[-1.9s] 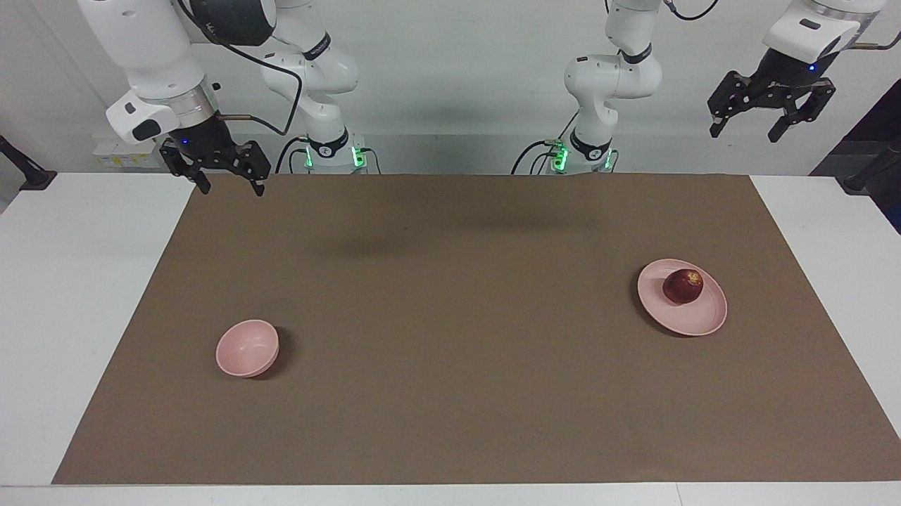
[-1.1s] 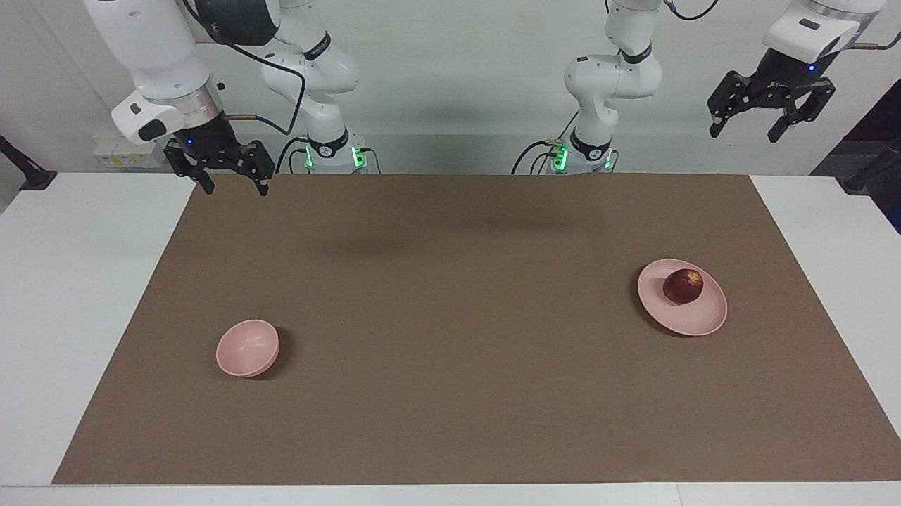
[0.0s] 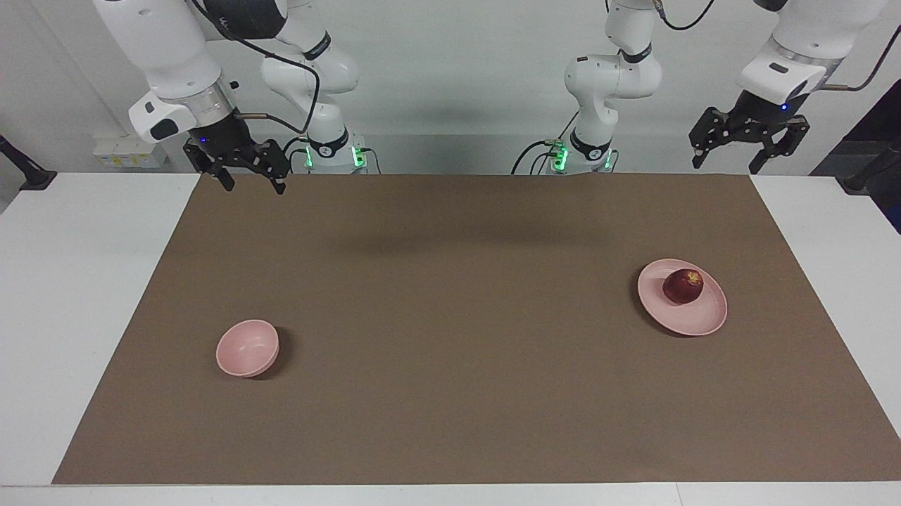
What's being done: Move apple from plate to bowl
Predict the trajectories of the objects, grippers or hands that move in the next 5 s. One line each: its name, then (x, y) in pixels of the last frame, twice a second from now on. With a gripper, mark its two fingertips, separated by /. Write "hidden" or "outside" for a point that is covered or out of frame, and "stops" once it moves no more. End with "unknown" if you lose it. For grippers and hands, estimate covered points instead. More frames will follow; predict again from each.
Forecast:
red apple: (683, 285) (683, 285) (683, 285) (683, 285) (684, 285) (685, 284) (690, 284) (689, 281) (656, 270) (606, 255) (573, 237)
robot's left gripper: (699, 165)/(752, 169) (678, 223)/(727, 228) (682, 253)/(727, 258) (676, 281)/(718, 284) (670, 285)/(710, 287) (669, 285)/(703, 285) (670, 285)/(703, 285) (678, 281)/(712, 282) (644, 265)/(671, 270) (593, 249)/(611, 260) (572, 227)/(578, 244)
robot's right gripper: (233, 187)/(280, 190) (280, 180)/(318, 189) (338, 173)/(360, 192) (386, 173)/(396, 201) (421, 184)/(423, 217) (467, 181)/(468, 216) (484, 180)/(484, 215) (484, 180)/(484, 215) (484, 180)/(485, 215) (487, 186)/(490, 219) (475, 210)/(480, 242)

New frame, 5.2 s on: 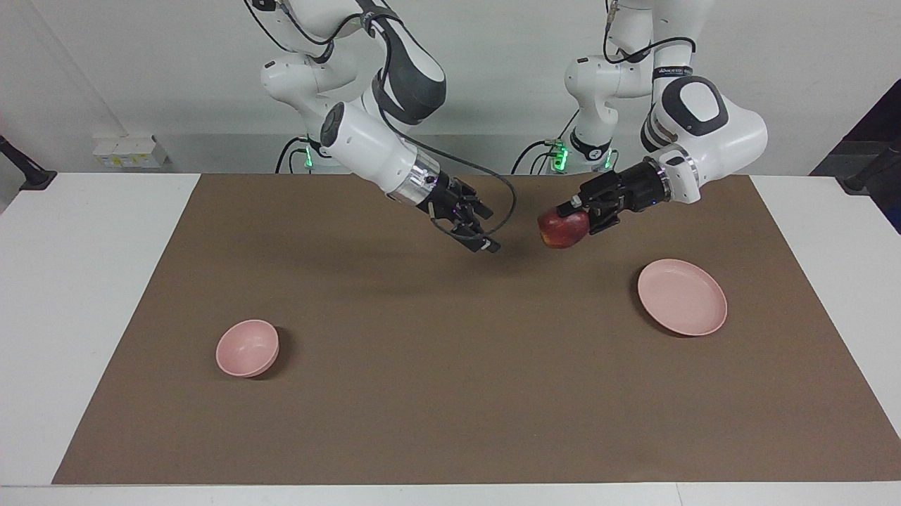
red apple: (563, 226) (541, 219) (534, 214) (531, 213) (532, 212) (529, 217) (500, 240) (436, 275) (360, 300) (288, 317) (255, 328)
robot's left gripper: (560, 215)/(564, 234) (536, 208)/(541, 228) (527, 204)/(534, 224) (523, 205)/(531, 224) (523, 205)/(531, 225) (518, 201)/(531, 224) (527, 213)/(554, 233) (585, 236)/(623, 248) (649, 228)/(697, 237) (698, 171)/(754, 178) (704, 173)/(761, 179)
robot's right gripper: (490, 216)/(497, 247) (515, 217)/(525, 246) (522, 212)/(532, 242) (528, 211)/(535, 238) (529, 213)/(536, 237) (528, 215)/(535, 239) (497, 239)/(505, 261) (433, 278)/(447, 296) (352, 303)/(375, 317) (271, 320)/(304, 329) (229, 342)/(265, 348)

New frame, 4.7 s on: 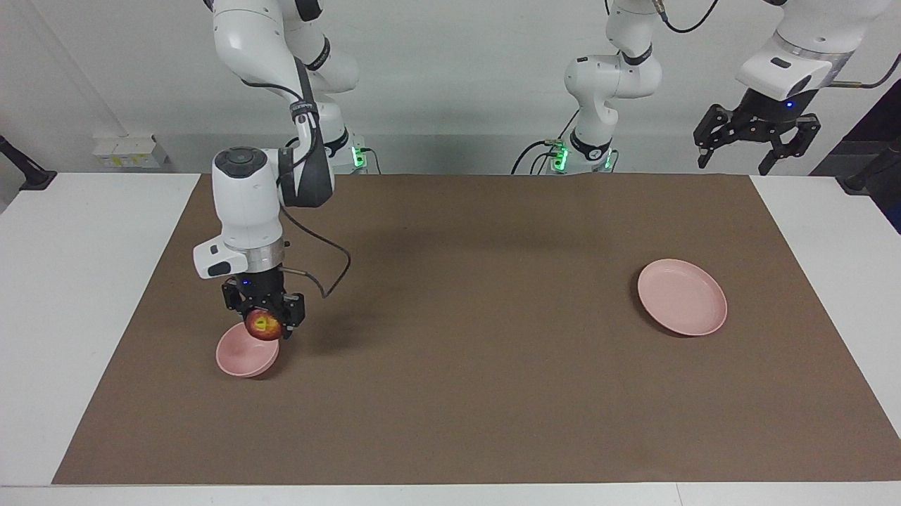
red apple: (265, 322) (251, 331) (243, 346) (244, 353) stops
robot's right gripper: (252, 327)/(286, 336) (227, 342)/(263, 348) (220, 343)/(258, 348) (221, 343)/(261, 348) (213, 338)/(260, 345) (235, 315)/(280, 324) (239, 280)/(286, 285) (226, 213)/(275, 219) (211, 180)/(259, 185) (218, 174)/(266, 179) (211, 173)/(260, 178)

